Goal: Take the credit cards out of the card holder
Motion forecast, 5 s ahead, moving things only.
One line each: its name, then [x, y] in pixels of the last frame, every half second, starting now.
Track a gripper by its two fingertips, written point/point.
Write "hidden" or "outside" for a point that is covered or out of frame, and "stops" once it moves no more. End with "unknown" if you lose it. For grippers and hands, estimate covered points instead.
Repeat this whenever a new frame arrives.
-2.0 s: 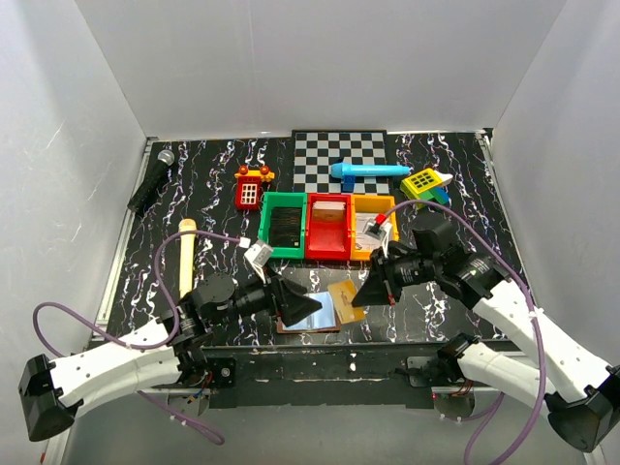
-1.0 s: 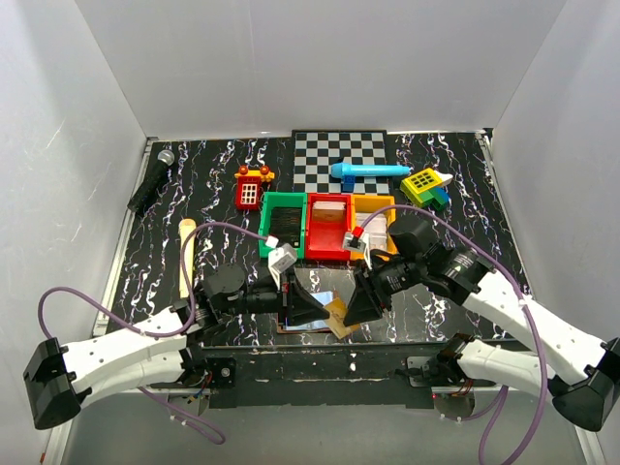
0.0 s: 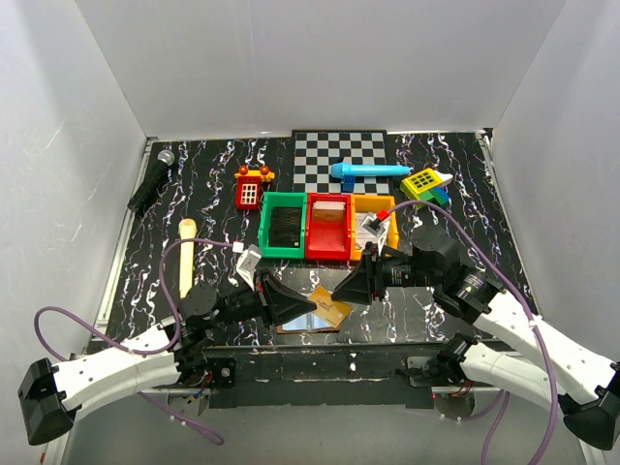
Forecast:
gold credit card: [329, 306] [328, 305] [327, 283] [328, 252] [330, 219] stops
robot's left gripper: [316, 304]/[316, 304] [315, 303]/[315, 303] [308, 294]/[315, 303] [260, 281]/[270, 284] [263, 288]/[277, 290] [260, 286]/[274, 290] [265, 286]/[279, 291] [271, 288]/[286, 293] stops
robot's right gripper: [332, 295]/[335, 290] [333, 297]/[333, 296] [334, 285]/[334, 285] [343, 249]/[343, 249] [334, 223]/[334, 223] [327, 218]/[327, 218] stops

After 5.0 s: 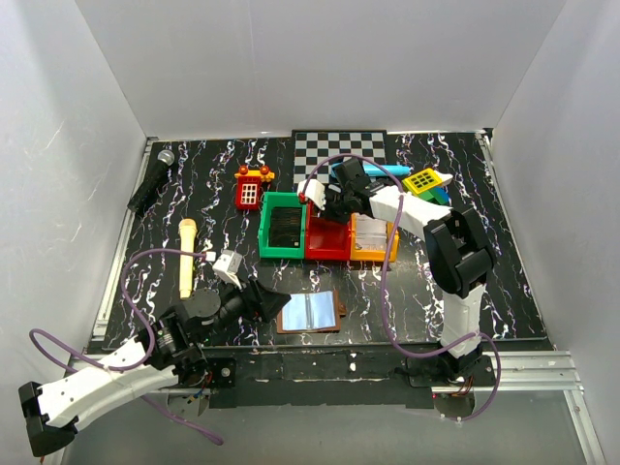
robot's left gripper: [275, 290]/[290, 295] [277, 291]/[291, 296] [277, 291]/[292, 297] [278, 291]/[293, 297] [277, 291]/[293, 297] [273, 295]/[294, 298] [272, 305]/[293, 300] [272, 302]/[291, 296] [274, 306]/[294, 301] [290, 311]/[308, 311] [307, 308]/[325, 310]
robot's right gripper: [326, 219]/[326, 219] [327, 217]/[327, 216] [329, 213]/[329, 211] [329, 208]/[330, 204] [328, 185]/[333, 177] [314, 241]/[333, 220] [332, 296]/[361, 283] [342, 305]/[359, 298] [349, 306]/[349, 306] [339, 305]/[339, 305] [338, 308]/[338, 308]

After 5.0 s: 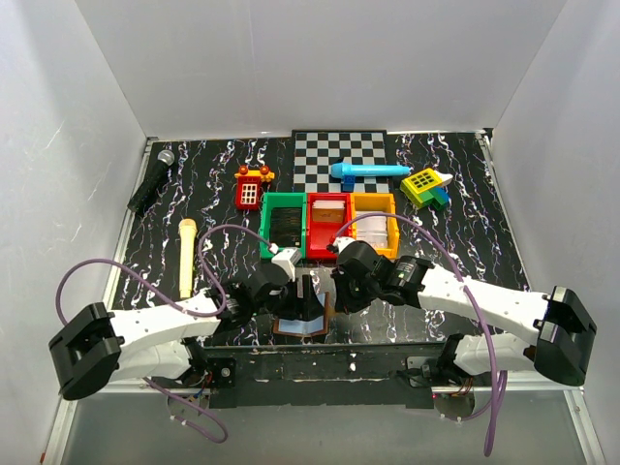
brown card holder with clear sleeves: [302, 315] [302, 315] [306, 310] [306, 310] [306, 310] [308, 311] [308, 311] [309, 311] [314, 311] [316, 309] [311, 310]
robot's left gripper: [307, 308]/[325, 311] [308, 313]/[324, 316] [305, 310]/[314, 310] [300, 308]/[313, 309] [293, 306]/[309, 306] [293, 307]/[312, 308] [283, 312]/[304, 311] [285, 313]/[305, 312] [293, 314]/[312, 315] [306, 311]/[322, 315] [315, 311]/[330, 317]

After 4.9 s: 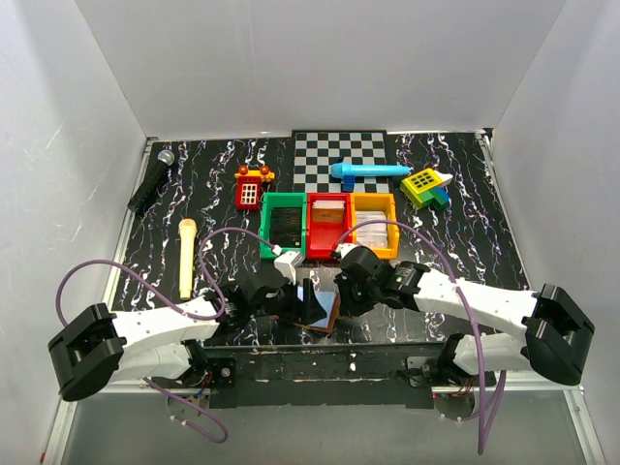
brown card holder with clear sleeves: [310, 310] [314, 311] [317, 313] stops
robot's left gripper: [311, 310]/[327, 315] [329, 315]/[345, 323] [299, 307]/[320, 311] [291, 311]/[312, 311] [295, 313]/[315, 314] [302, 309]/[321, 313] [316, 308]/[332, 315] [326, 310]/[342, 318] [318, 306]/[336, 313] [309, 300]/[331, 309] [315, 300]/[340, 314]
robot's right gripper: [342, 312]/[342, 312] [354, 312]/[354, 312] [356, 313]/[356, 313] stops

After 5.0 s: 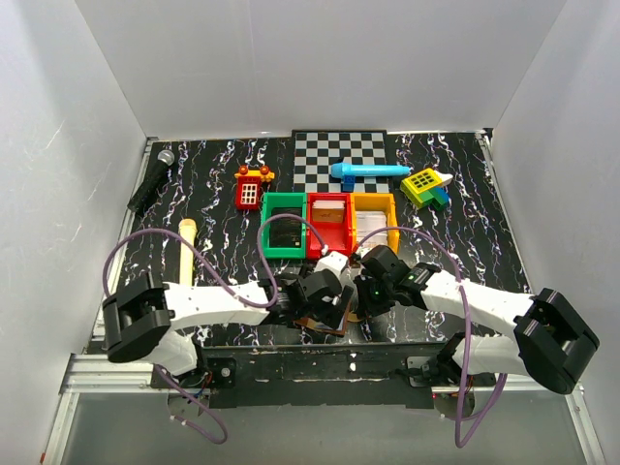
robot's left gripper: [317, 300]/[341, 313] [295, 301]/[321, 311] [268, 299]/[295, 302] [311, 295]/[330, 304] [318, 307]/[339, 320] [318, 309]/[339, 323] [317, 309]/[341, 323] [314, 310]/[337, 323] [305, 308]/[329, 319] [312, 303]/[338, 316] [314, 309]/[339, 323]

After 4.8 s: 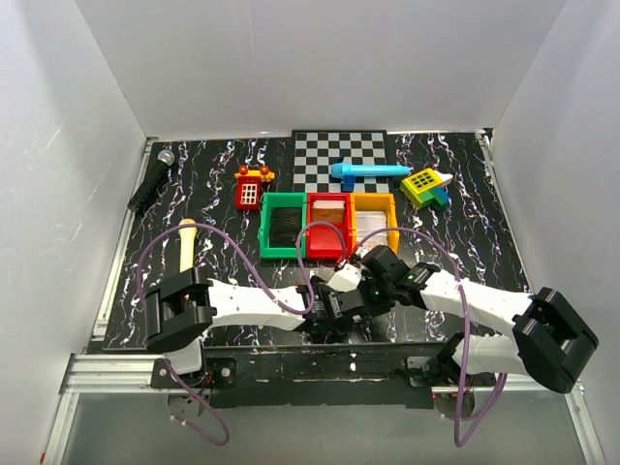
robot's left gripper: [314, 308]/[339, 322] [312, 309]/[337, 322] [307, 304]/[333, 315] [300, 303]/[326, 314] [296, 300]/[323, 310] [322, 304]/[346, 318] [303, 297]/[328, 305] [296, 300]/[318, 304] [289, 300]/[311, 303] [314, 303]/[320, 304] [304, 316]/[308, 317]
robot's right gripper: [360, 316]/[360, 316] [360, 315]/[360, 315] [360, 315]/[360, 315] [360, 315]/[360, 315] [360, 316]/[360, 316] [360, 316]/[360, 316] [360, 315]/[360, 315] [366, 312]/[366, 312] [357, 291]/[368, 287] [328, 303]/[331, 303] [323, 312]/[326, 312]

